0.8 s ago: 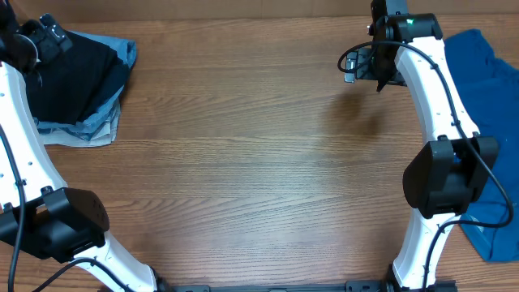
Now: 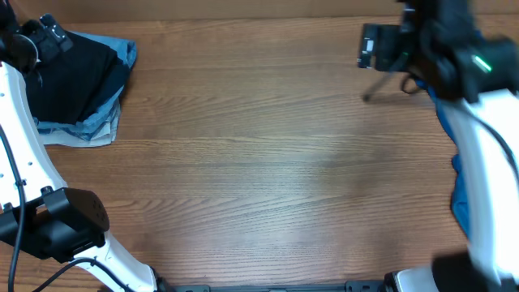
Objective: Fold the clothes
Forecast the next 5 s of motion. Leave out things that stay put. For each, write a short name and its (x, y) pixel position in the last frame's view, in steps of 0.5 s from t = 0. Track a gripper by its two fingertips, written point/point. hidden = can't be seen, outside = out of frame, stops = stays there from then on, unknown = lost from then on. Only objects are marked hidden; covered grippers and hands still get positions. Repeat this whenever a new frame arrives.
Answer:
robot's left gripper: (26, 69)/(62, 40) (27, 69)/(63, 40) (27, 69)/(63, 40) (27, 69)/(63, 40) (27, 69)/(63, 40) (27, 69)/(63, 40) outside/(26, 21) (80, 147)/(121, 122) (114, 151)/(156, 143) (132, 166)/(173, 161) (133, 175)/(174, 169)
robot's right gripper: (361, 47)/(411, 46) (409, 155)/(470, 150) (377, 151)/(424, 146) (371, 159)/(416, 155) (372, 163)/(415, 162) stops

